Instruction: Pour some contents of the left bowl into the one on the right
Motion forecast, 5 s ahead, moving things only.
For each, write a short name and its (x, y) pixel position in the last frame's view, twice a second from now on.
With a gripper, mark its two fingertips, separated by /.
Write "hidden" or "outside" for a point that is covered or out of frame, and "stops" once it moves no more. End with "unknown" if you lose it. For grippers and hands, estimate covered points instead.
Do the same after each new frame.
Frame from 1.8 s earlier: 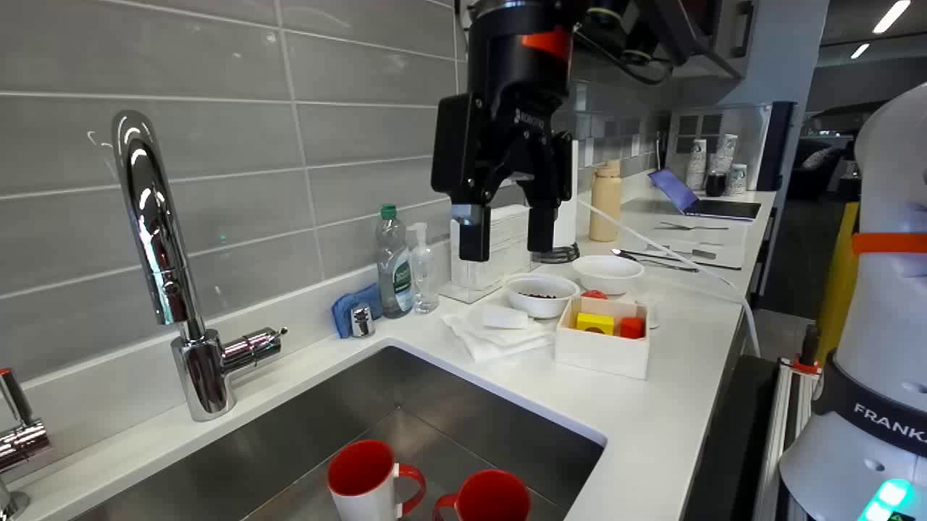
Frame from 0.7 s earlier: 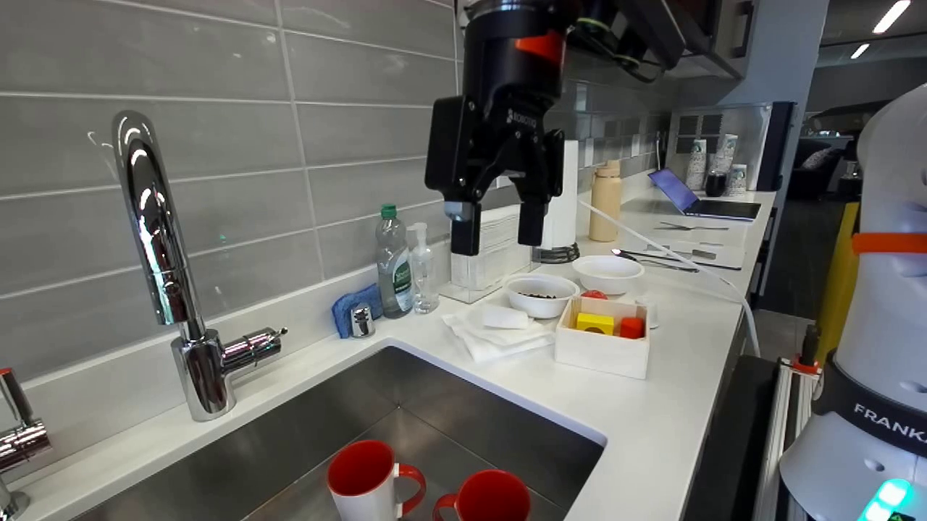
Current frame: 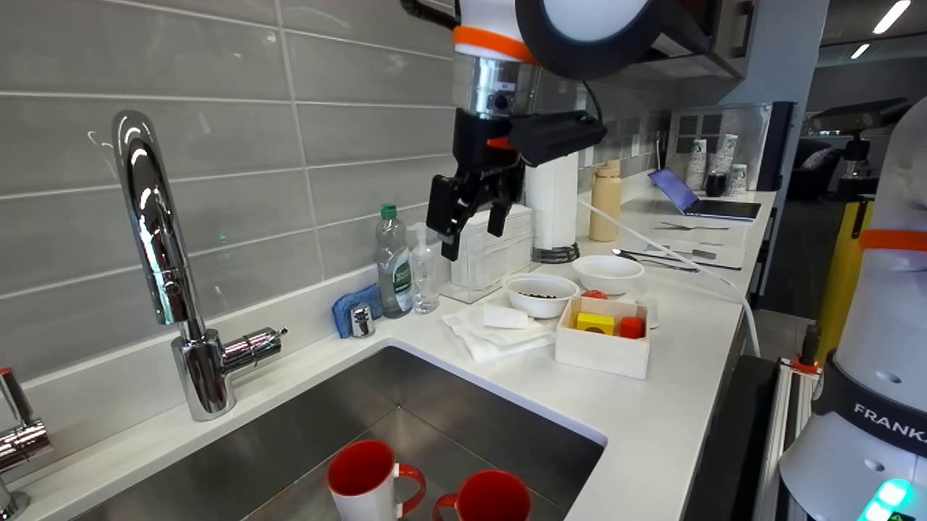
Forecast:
white bowl with dark beans: (542, 295) (542, 295) (542, 295) (542, 295) (542, 295) (542, 295) (543, 294) (548, 293) (545, 292) (533, 282) (529, 265)
gripper: (492, 234)/(452, 257) (517, 241)/(481, 267) (540, 253)/(507, 280) (553, 260)/(523, 287) (563, 262)/(533, 290) (561, 276)/(530, 302) (554, 284)/(527, 306) (532, 296)/(526, 301) (524, 295)/(524, 295) (505, 276)/(505, 276) (500, 260)/(500, 260)

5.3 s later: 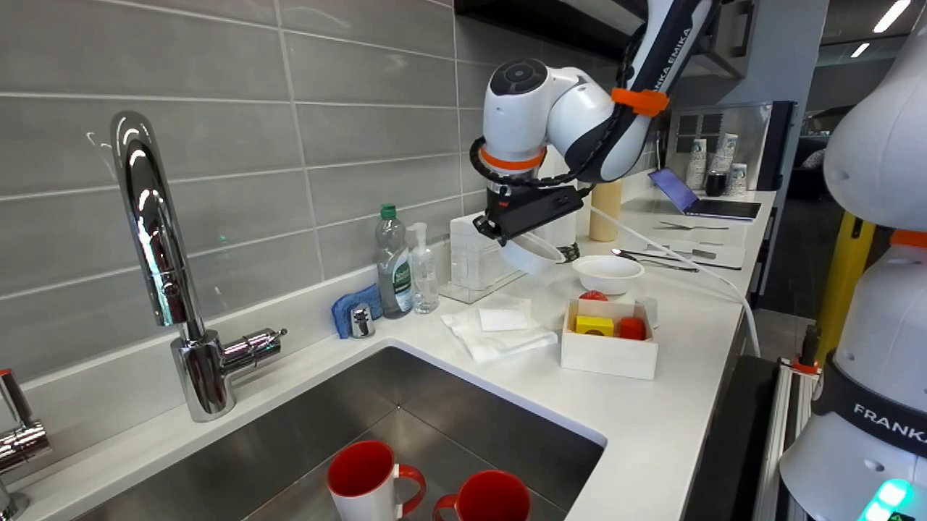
white bowl with dark beans: (530, 252) (553, 234) (576, 217) (585, 217) (592, 221) (593, 221) (593, 214) (595, 206) (594, 203) stops
gripper: (503, 242)/(503, 242) (531, 211)/(531, 211) (551, 199)/(551, 199) (571, 197)/(571, 197) (571, 202)/(571, 202) (565, 203)/(565, 203) (564, 199)/(564, 199) (575, 181)/(575, 181) (571, 170)/(571, 170) (575, 170)/(575, 170) (568, 167)/(568, 167)

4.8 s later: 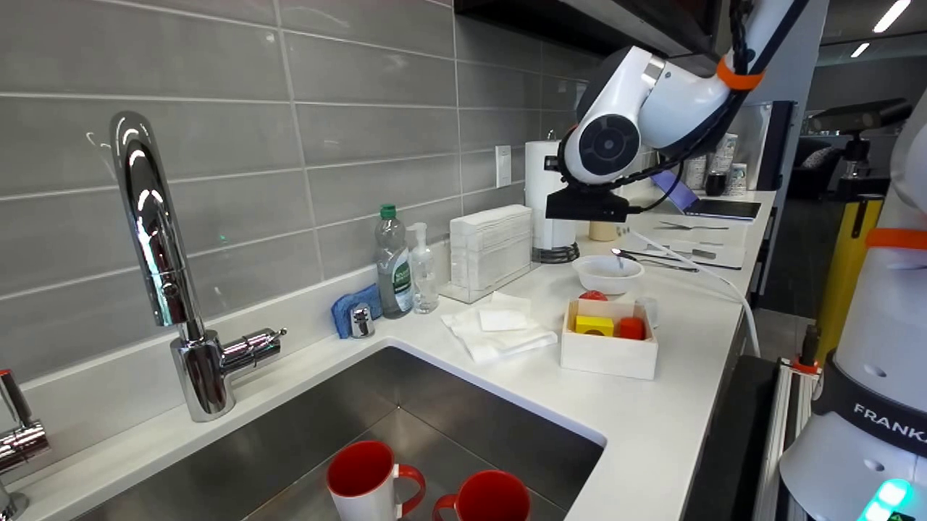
white bowl with dark beans: (592, 198) (592, 200) (590, 201) (587, 198) (587, 195) (587, 192) (585, 190) (589, 199) (592, 208) (586, 220) (579, 232)
gripper: (571, 167)/(571, 167) (568, 169)/(568, 169) (567, 170)/(567, 170) (561, 167)/(561, 167) (562, 160)/(562, 160) (560, 152)/(560, 152) (556, 146)/(556, 146) (561, 152)/(561, 152) (566, 176)/(566, 176) (558, 196)/(558, 196) (554, 215)/(554, 215)

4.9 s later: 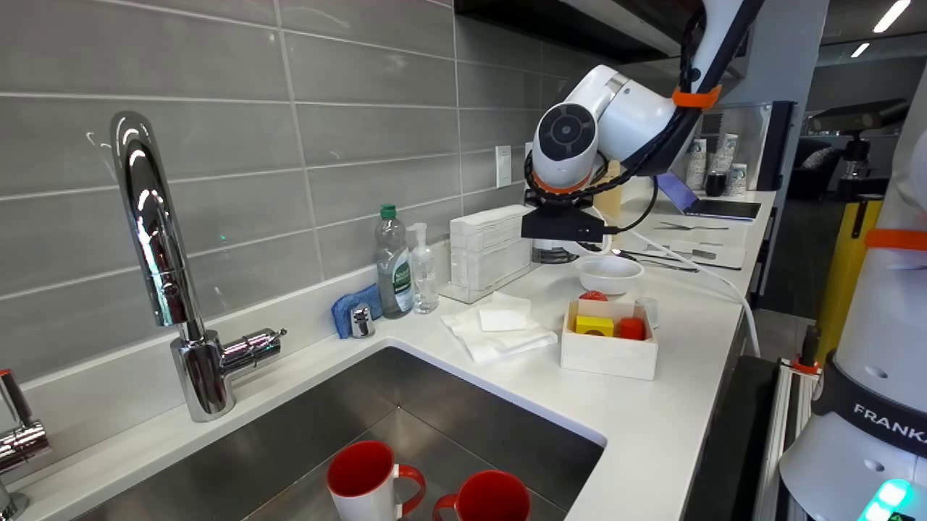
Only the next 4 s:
white bowl with dark beans: (582, 229) (569, 240) (552, 252) (542, 267) (541, 270) (544, 268) (552, 268) (575, 275) (598, 282)
red toy fruit: (592, 302) (592, 302) (592, 302) (592, 302) (592, 302) (592, 302) (597, 303) (614, 305) (631, 306)
white coffee pod: (645, 313) (645, 313) (645, 313) (645, 313) (645, 313) (645, 313) (647, 313) (655, 315) (663, 316)
gripper: (555, 209)/(555, 209) (546, 223)/(546, 223) (525, 230)/(525, 230) (514, 245)/(514, 245) (512, 254)/(512, 254) (517, 248)/(517, 248) (520, 245)/(520, 245) (519, 242)/(519, 242) (566, 280)/(566, 280)

